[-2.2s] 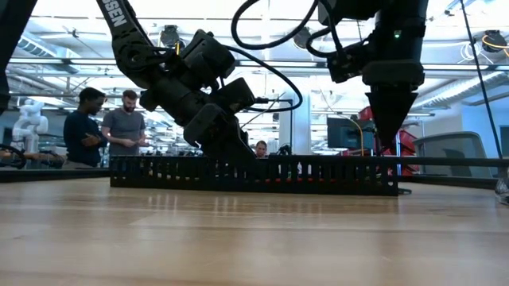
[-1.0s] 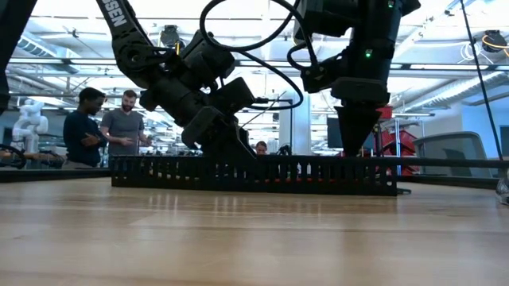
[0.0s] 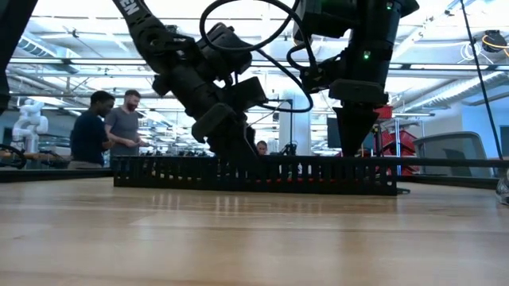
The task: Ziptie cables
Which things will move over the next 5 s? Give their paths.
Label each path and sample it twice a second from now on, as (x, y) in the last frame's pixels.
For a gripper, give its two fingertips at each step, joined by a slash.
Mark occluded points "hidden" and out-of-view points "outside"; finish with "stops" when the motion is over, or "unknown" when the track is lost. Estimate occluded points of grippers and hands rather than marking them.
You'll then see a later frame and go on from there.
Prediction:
black slotted cable duct: (255, 174) (260, 174) (266, 175) (260, 174) (252, 174) (250, 174) (250, 174) (250, 174) (241, 174) (223, 174) (209, 174)
black zip tie: (253, 126) (239, 127) (226, 127) (216, 126) (214, 124) (213, 122) (212, 121) (212, 121) (211, 119) (204, 112) (190, 104)
clear safety glasses with black frame: (503, 188) (503, 188) (501, 188) (486, 187) stops
robot's left gripper: (267, 172)/(263, 174) (264, 150)/(260, 154) (233, 152)/(225, 160) (225, 155)/(218, 160) (230, 146)/(214, 134) (246, 30)/(251, 32) (200, 149)/(200, 148) (208, 172)/(206, 172) (204, 187)/(204, 187) (200, 194)/(200, 194) (208, 128)/(208, 128)
robot's right gripper: (349, 167)/(349, 167) (336, 159)/(336, 159) (336, 157)/(336, 157) (334, 142)/(334, 142) (323, 127)/(323, 127) (321, 67)/(321, 67) (313, 79)/(313, 79) (313, 78)/(313, 78) (313, 74)/(313, 74) (332, 73)/(332, 73) (332, 70)/(332, 70)

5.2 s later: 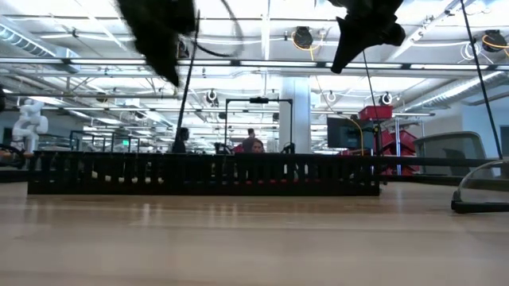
black slotted cable duct: (204, 174) (204, 174) (204, 174) (204, 174) (188, 174) (185, 174) (188, 174) (191, 174) stops
robot's left gripper: (181, 87)/(181, 87) (131, 68)/(131, 67) (132, 121)/(124, 115) (110, 134)/(100, 116) (112, 168)/(93, 169) (128, 133)/(125, 126) (131, 135)/(132, 121) (120, 173)/(113, 174) (124, 133)/(114, 128) (117, 141)/(106, 130) (122, 152)/(113, 139)
robot's right gripper: (334, 71)/(334, 71) (333, 72)/(333, 72) (334, 79)/(334, 79) (337, 88)/(337, 88) (337, 88)/(337, 88) (336, 89)/(336, 89) (336, 90)/(336, 90) (336, 90)/(336, 90) (335, 90)/(335, 90) (345, 103)/(345, 103) (345, 112)/(345, 112)

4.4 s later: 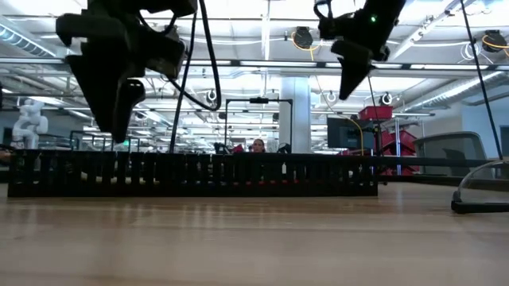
black slotted cable duct: (193, 174) (195, 174) (196, 174) (198, 174) (198, 174) (199, 174) (212, 174) (229, 174) (237, 173) stops
black zip tie: (181, 98) (182, 100) (184, 102) (186, 103) (186, 103) (185, 103) (195, 102) (211, 103) (216, 103) stops
robot's left gripper: (119, 141)/(109, 132) (124, 146)/(115, 134) (107, 172)/(100, 167) (119, 198)/(109, 205) (122, 205)/(111, 215) (123, 204)/(111, 215) (130, 204)/(117, 214) (163, 196)/(159, 206) stops
robot's right gripper: (340, 97)/(340, 97) (347, 112)/(347, 112) (344, 111)/(344, 111) (343, 111)/(343, 111) (352, 87)/(352, 87) (363, 128)/(363, 128) (333, 149)/(333, 149) (331, 113)/(331, 113) (330, 133)/(330, 133) (339, 142)/(339, 142) (340, 159)/(340, 159)

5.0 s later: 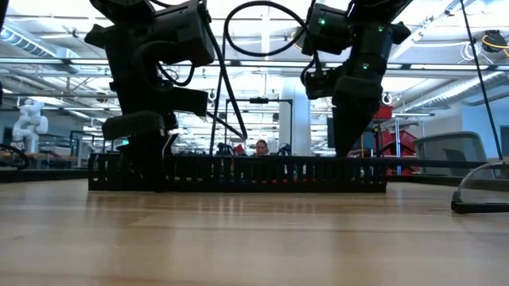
black zip tie: (216, 103) (216, 103) (216, 103) (218, 103) (223, 104) (226, 105) stops
robot's left gripper: (166, 194)/(161, 206) (167, 194)/(162, 205) (169, 194)/(164, 205) (170, 193)/(165, 205) (176, 191)/(173, 202) (177, 190)/(175, 202) (176, 191)/(174, 202) (179, 187)/(177, 198) stops
robot's right gripper: (340, 159)/(340, 159) (303, 171)/(303, 171) (274, 178)/(274, 178) (257, 180)/(257, 180) (284, 146)/(284, 146) (316, 150)/(316, 150) (294, 173)/(294, 173) (248, 159)/(248, 159) (233, 107)/(233, 107) (344, 110)/(344, 110) (357, 160)/(357, 160)

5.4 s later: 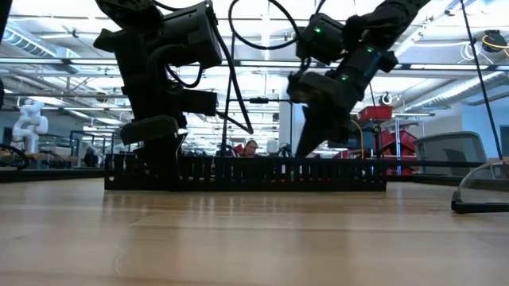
robot's right gripper: (308, 178)/(308, 178) (281, 155)/(281, 155) (306, 101)/(306, 101) (332, 124)/(332, 124) (322, 175)/(322, 175) (298, 139)/(298, 139) (321, 129)/(321, 129) (311, 128)/(311, 128) (332, 153)/(332, 153) (328, 136)/(328, 136) (290, 172)/(290, 172)

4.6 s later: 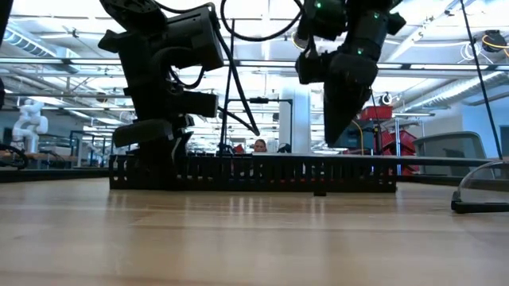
black slotted cable duct: (253, 173) (252, 173) (256, 173) (260, 173) (269, 170) (274, 162) (273, 163) (270, 170) (266, 174) stops
black zip tie: (227, 102) (227, 102) (227, 100) (230, 99) (244, 100) (253, 99) (251, 97) (248, 103) (244, 109) stops
robot's left gripper: (183, 184)/(175, 196) (183, 184)/(175, 196) (185, 183)/(177, 195) (190, 177)/(182, 190) (199, 179)/(195, 188) (204, 163)/(200, 165) (208, 165)/(205, 168) (198, 170)/(198, 166) (229, 107)/(225, 90) (226, 98)/(234, 68) (254, 131)/(267, 128)
robot's right gripper: (328, 142)/(328, 142) (279, 175)/(279, 175) (264, 136)/(264, 136) (295, 59)/(295, 59) (311, 57)/(311, 57) (319, 65)/(319, 65) (319, 64)/(319, 64) (317, 67)/(317, 67) (326, 78)/(326, 78) (339, 86)/(339, 86) (340, 86)/(340, 86)

